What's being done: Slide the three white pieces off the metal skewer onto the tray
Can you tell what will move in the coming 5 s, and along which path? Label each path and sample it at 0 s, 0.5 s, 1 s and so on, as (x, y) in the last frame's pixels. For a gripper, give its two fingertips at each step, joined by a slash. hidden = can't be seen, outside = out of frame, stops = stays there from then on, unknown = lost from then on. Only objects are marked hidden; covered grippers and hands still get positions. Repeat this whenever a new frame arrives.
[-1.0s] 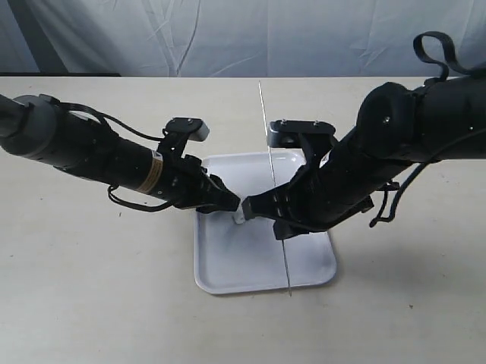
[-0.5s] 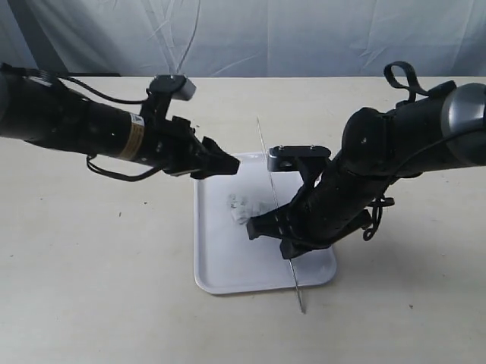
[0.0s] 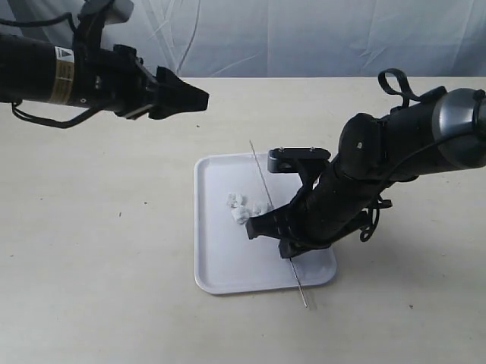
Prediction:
robot's left gripper: (187, 98)/(210, 102) (151, 29)/(173, 32) outside outside outside outside outside outside stops
robot's right gripper: (281, 252)/(287, 252) (284, 228)/(304, 226) (433, 96)/(433, 96) outside outside outside outside outside stops

